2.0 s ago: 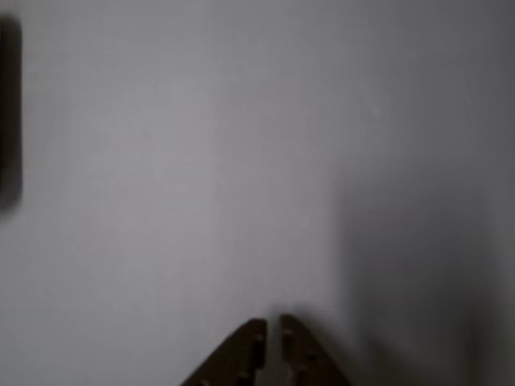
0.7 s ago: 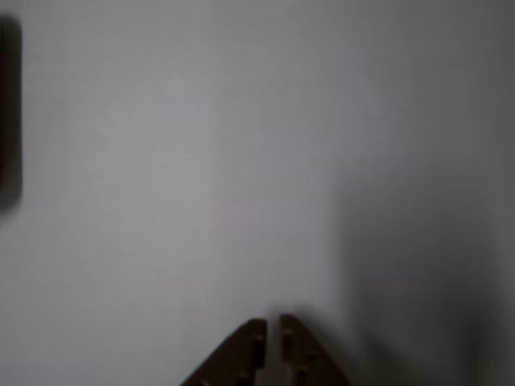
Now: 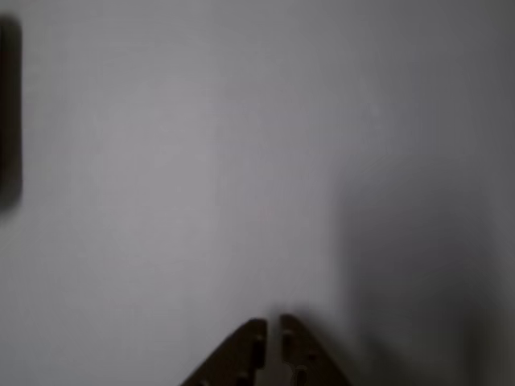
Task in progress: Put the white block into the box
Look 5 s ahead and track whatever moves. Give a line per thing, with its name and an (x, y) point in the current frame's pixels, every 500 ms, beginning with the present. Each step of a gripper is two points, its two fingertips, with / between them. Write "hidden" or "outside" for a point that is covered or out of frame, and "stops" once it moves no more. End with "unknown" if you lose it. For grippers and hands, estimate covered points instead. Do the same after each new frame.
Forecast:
white block: hidden hidden hidden hidden (288, 6) (290, 67) (293, 169) (287, 240) (265, 264) (248, 284) (251, 287)
black gripper: (259, 321)/(286, 316) (259, 321)/(286, 316) (259, 321)/(286, 316) (259, 321)/(286, 317) (259, 322)/(286, 317) (259, 322)/(286, 317) (259, 322)/(286, 317) (255, 321)/(286, 317) (245, 319)/(286, 317) (241, 318)/(286, 317) (257, 322)/(286, 317)

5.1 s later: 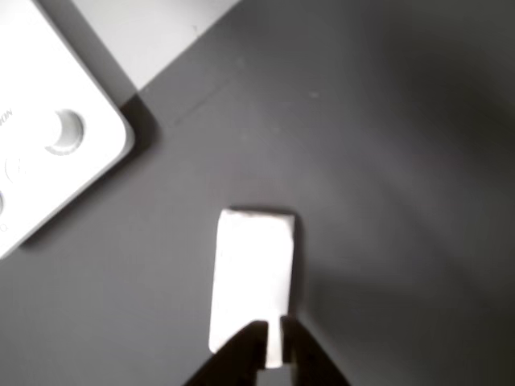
white block: (252, 287) (249, 286) (236, 283) (234, 293) (231, 301) (224, 302) (208, 302) (211, 318) (217, 339) (217, 341) (227, 337)
black gripper: (260, 322)/(286, 317) (239, 318)/(285, 316) (163, 314)/(286, 316) (134, 315)/(286, 316) (130, 315)/(286, 316) (130, 315)/(286, 315) (131, 315)/(284, 315) (124, 317)/(284, 315) (114, 318)/(284, 315) (143, 314)/(283, 315) (169, 312)/(286, 314)

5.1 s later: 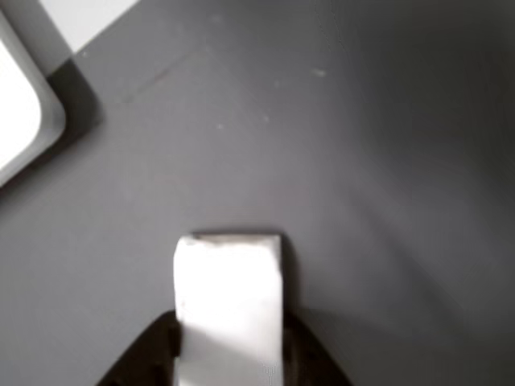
black gripper: (174, 312)/(287, 314) (185, 312)/(292, 315) (185, 312)/(292, 315) (185, 312)/(292, 315) (185, 312)/(292, 315) (185, 312)/(292, 315) (185, 313)/(292, 315) (185, 313)/(292, 315) (185, 313)/(292, 315) (185, 313)/(292, 315) (177, 313)/(288, 315)

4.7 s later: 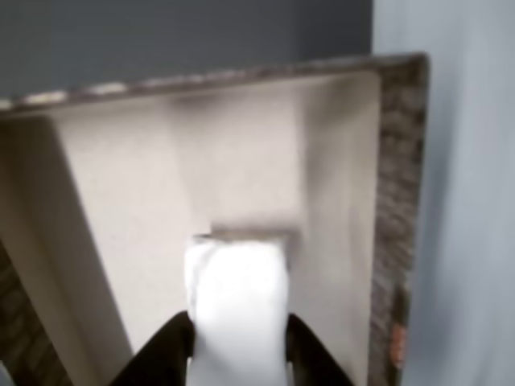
white block: (237, 335) (228, 335) (204, 318) (227, 283) (429, 224) hidden hidden hidden hidden hidden hidden
black gripper: (185, 313)/(292, 315) (171, 313)/(286, 314) (135, 315)/(284, 314) (141, 315)/(286, 315) (225, 320)/(286, 316) (259, 322)/(286, 317) stops

